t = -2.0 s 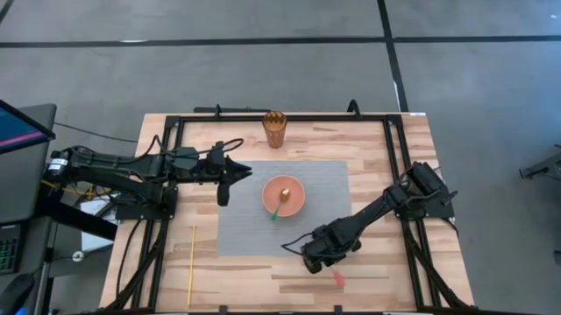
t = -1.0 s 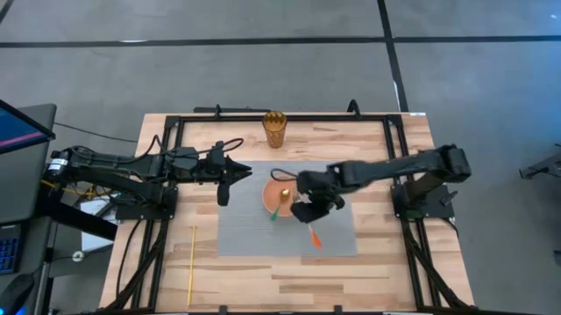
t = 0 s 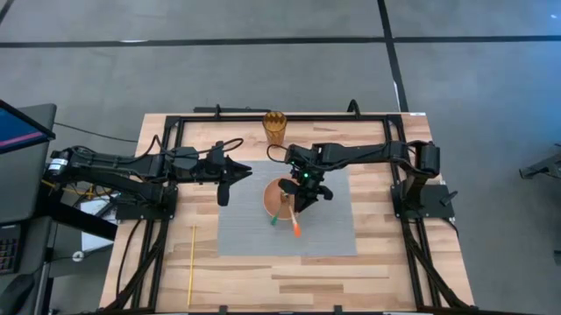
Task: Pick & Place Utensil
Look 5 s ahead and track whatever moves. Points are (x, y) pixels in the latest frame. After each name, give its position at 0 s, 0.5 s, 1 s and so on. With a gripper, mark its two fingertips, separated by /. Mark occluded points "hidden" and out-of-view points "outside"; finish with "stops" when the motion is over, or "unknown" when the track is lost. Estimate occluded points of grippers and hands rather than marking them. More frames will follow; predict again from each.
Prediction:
amber cup: (274, 129) (274, 129) (274, 129) (274, 129) (274, 129) (274, 129) (274, 129) (271, 126) (268, 143) (267, 159) (268, 158)
left gripper: (252, 168)/(252, 173) (252, 168)/(252, 173) (254, 159)/(255, 165) (258, 144)/(260, 152) (263, 131)/(266, 140) (274, 123)/(277, 132) (275, 126)/(277, 135) (273, 124)/(274, 128) (266, 127)/(266, 129) (256, 130)/(258, 135) (251, 134)/(254, 141)
right gripper: (293, 209)/(295, 213) (287, 199)/(291, 204) (297, 181)/(299, 186) (317, 160)/(318, 163) (332, 144)/(332, 146) (326, 152)/(326, 154) (323, 144)/(323, 145) (321, 146)/(321, 148) stops

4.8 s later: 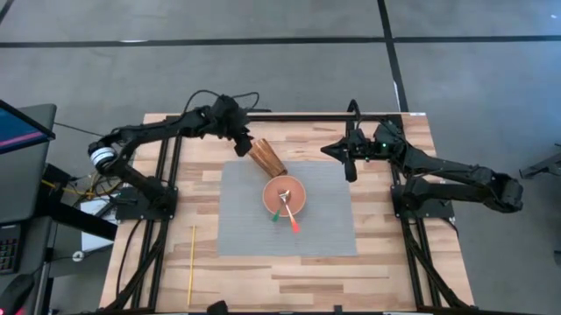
amber cup: (266, 158) (269, 157) (270, 157) (274, 144) (260, 143) (241, 146) (233, 147) (240, 144) (246, 141) stops
left gripper: (250, 130)/(254, 138) (252, 139)/(255, 145) (258, 144)/(260, 150) (258, 133)/(262, 149) (251, 134)/(253, 151) (243, 139)/(242, 153) (239, 141)/(236, 153) (242, 139)/(240, 149) (245, 136)/(243, 145) (241, 143)/(240, 153) (227, 166)/(225, 178)
right gripper: (320, 149)/(320, 151) (320, 149)/(320, 151) (320, 149)/(320, 151) (320, 149)/(320, 151) (320, 149)/(320, 151) (320, 149)/(320, 151) (319, 149)/(319, 151) (318, 150)/(318, 152) (317, 151)/(317, 153) (315, 153)/(315, 155) (311, 156)/(311, 159)

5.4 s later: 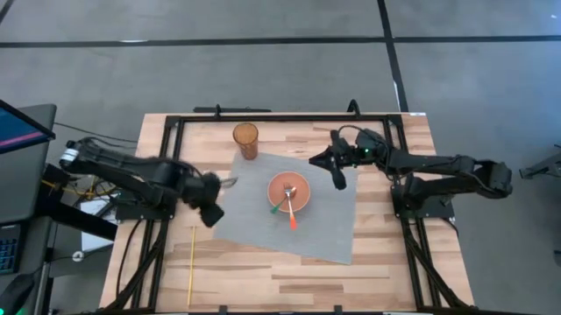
yellow straw: (192, 267) (192, 267) (192, 267) (200, 255) (221, 224) (238, 186) (241, 132) (249, 126) (250, 130) stops
left gripper: (216, 185)/(213, 198) (203, 222)/(195, 232) (197, 230)/(191, 235) (203, 224)/(200, 226) (223, 201)/(222, 203) (238, 170)/(238, 172) (237, 118)/(238, 120) (244, 120)/(245, 122) (227, 126)/(230, 130) (210, 132)/(215, 138) (191, 136)/(195, 142)
right gripper: (309, 159)/(309, 163) (304, 162)/(305, 171) (304, 162)/(305, 171) (304, 162)/(305, 171) (304, 162)/(305, 171) (304, 162)/(305, 171) (304, 162)/(305, 171) (308, 160)/(308, 169) (325, 152)/(325, 160) (342, 144)/(341, 151) (357, 148)/(356, 156)

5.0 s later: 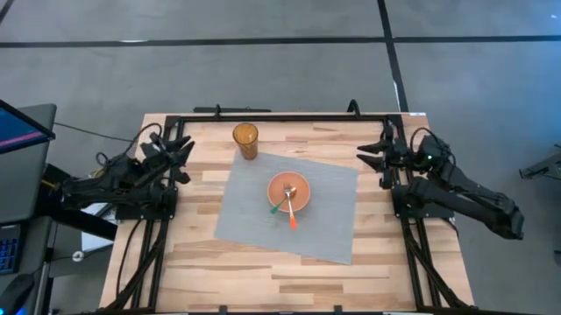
left gripper: (191, 136)/(195, 142) (205, 147)/(209, 152) (208, 150)/(211, 156) (209, 152)/(213, 158) (212, 154)/(216, 160) stops
right gripper: (357, 148)/(356, 156) (357, 157)/(357, 165) (355, 167)/(356, 176) (353, 175)/(355, 184) stops

